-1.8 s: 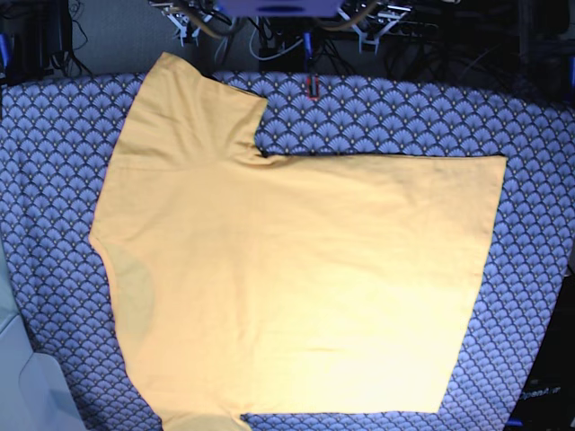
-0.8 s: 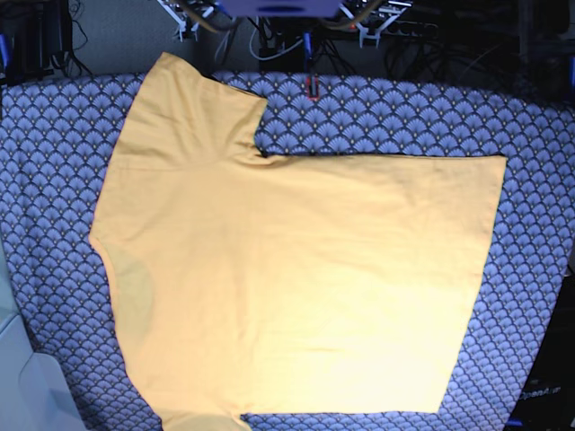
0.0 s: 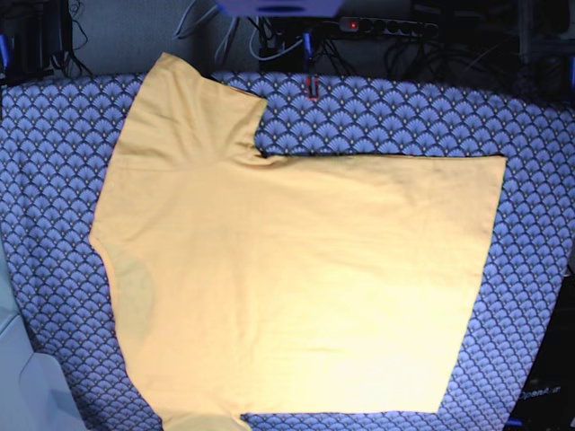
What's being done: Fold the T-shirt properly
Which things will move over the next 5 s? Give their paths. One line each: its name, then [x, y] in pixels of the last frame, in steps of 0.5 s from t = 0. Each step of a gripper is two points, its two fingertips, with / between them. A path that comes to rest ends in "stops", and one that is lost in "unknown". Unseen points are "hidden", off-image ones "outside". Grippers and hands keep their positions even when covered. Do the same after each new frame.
robot's left gripper: outside outside outside [456, 66]/[451, 65] [481, 103]/[476, 103] [482, 110]/[460, 106] [481, 113]/[460, 109] [481, 110]/[459, 106] [490, 106]/[468, 103] stops
robot's right gripper: outside outside outside [166, 91]/[164, 91] [135, 121]/[129, 122] [122, 103]/[102, 103] [122, 96]/[101, 96] [121, 112]/[99, 112] [145, 113]/[125, 113] [166, 115]/[145, 116] [164, 114]/[162, 114]

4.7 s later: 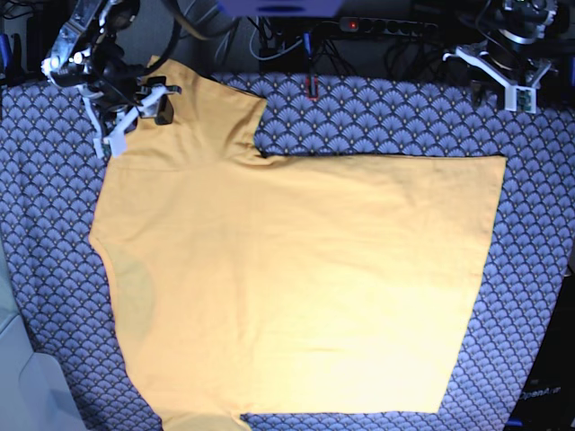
yellow T-shirt: [281, 263] [281, 263] [281, 263] [281, 263] [281, 263] [281, 263] [282, 257] [284, 251] [285, 244] [286, 238] [288, 233]
robot's left gripper: [493, 106]/[472, 103] [503, 127]/[481, 126] [531, 138]/[506, 146] [513, 156]/[489, 165] [509, 170]/[488, 180] [504, 161]/[483, 170] [484, 169]/[478, 171] [487, 157]/[486, 158] [491, 131]/[490, 132] [491, 120]/[490, 121] [494, 108]/[493, 109]
robot's right gripper: [172, 115]/[152, 116] [164, 113]/[162, 113] [163, 113]/[161, 113] [161, 113]/[160, 113] [161, 112]/[159, 112] [161, 113]/[160, 113] [161, 113]/[160, 113] [148, 111]/[147, 111] [137, 98]/[135, 98] [137, 93]/[135, 93] [127, 97]/[126, 97]

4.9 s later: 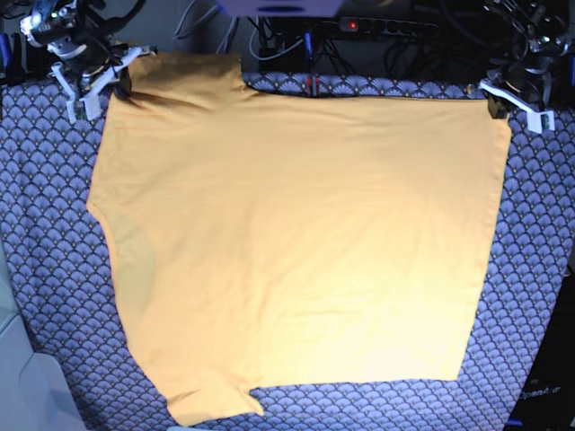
yellow T-shirt: [288, 233] [288, 236] [287, 252] [287, 267] [285, 271] [285, 273] stops
robot's left gripper: [494, 108]/[493, 108] [501, 127]/[500, 127] [494, 160]/[493, 160] [473, 191]/[472, 191] [505, 223]/[504, 223] [488, 250]/[487, 250] [487, 253]/[486, 254] stops
robot's right gripper: [129, 90]/[127, 90] [111, 127]/[110, 127] [102, 165]/[101, 165] [98, 196]/[96, 197] [113, 215]/[111, 215] [108, 231]/[106, 232] [109, 244]/[107, 245] [108, 230]/[106, 230] [134, 227]/[114, 231] [143, 247]/[123, 252] [138, 238]/[119, 243]

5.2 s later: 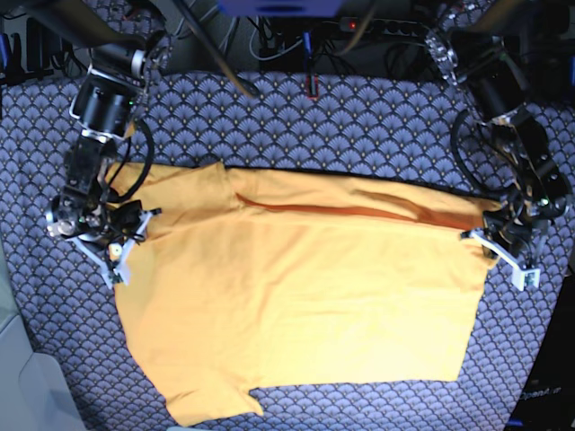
yellow T-shirt: [284, 276] [284, 276] [284, 277] [284, 281] [285, 285] stops
robot's left gripper: [484, 253]/[483, 253] [484, 253]/[483, 253] [478, 255]/[476, 255] [489, 280]/[488, 280] [490, 281]/[489, 281] [498, 284]/[497, 285] [498, 285]/[496, 285] [509, 272]/[482, 275] [509, 233]/[482, 236] [514, 222]/[488, 225] [514, 217]/[487, 219]
robot's right gripper: [145, 232]/[126, 237] [138, 237]/[137, 237] [134, 257]/[134, 257] [128, 273]/[127, 274] [144, 286]/[143, 287] [146, 303]/[145, 303] [147, 301]/[146, 301] [152, 287]/[138, 292] [117, 258]/[94, 265] [113, 218]/[90, 224] [115, 200]/[92, 206]

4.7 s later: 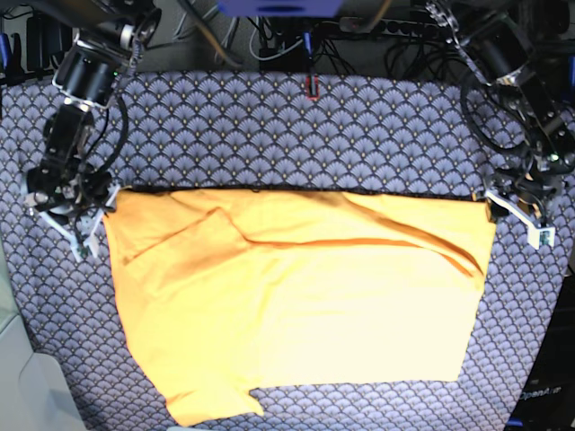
yellow T-shirt: [288, 287] [288, 287] [288, 287] [288, 287] [288, 287] [288, 287] [290, 283] [296, 267] [301, 246] [305, 228] [305, 225]
robot's left gripper: [514, 217]/[487, 219] [514, 215]/[487, 218] [513, 211]/[486, 213] [509, 216]/[483, 220] [503, 210]/[478, 215] [497, 208]/[474, 215] [486, 207]/[485, 207] [506, 184]/[505, 185] [509, 149]/[508, 149] [508, 128]/[507, 128] [509, 123]/[508, 123]
robot's right gripper: [110, 205]/[87, 211] [119, 199]/[96, 205] [111, 203]/[110, 203] [110, 204]/[109, 204] [111, 204]/[109, 204] [110, 204]/[108, 204] [111, 196]/[109, 197] [97, 186]/[96, 187] [103, 153]/[101, 153] [115, 128]/[114, 128] [114, 122]/[112, 123]

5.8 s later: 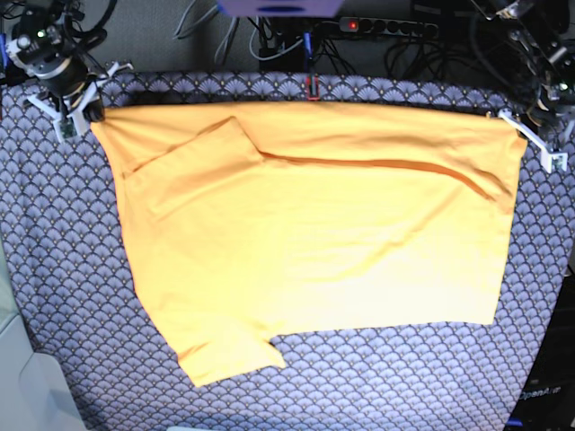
robot's left gripper: [521, 132]/[519, 132] [513, 129]/[511, 129] [516, 119]/[493, 117] [565, 119]/[544, 122] [542, 232]/[519, 230] [468, 297]/[447, 294] [509, 274]/[488, 272] [524, 267]/[502, 265] [527, 265]/[504, 263] [504, 279]/[474, 278] [512, 290]/[484, 297]
robot's right gripper: [102, 118]/[101, 119] [104, 113]/[102, 114] [119, 99]/[88, 108] [37, 152]/[6, 153] [88, 235]/[59, 246] [133, 290]/[102, 300] [157, 312]/[130, 315] [163, 292]/[136, 293] [171, 293]/[155, 294] [159, 291]/[158, 291] [158, 290]/[156, 290]

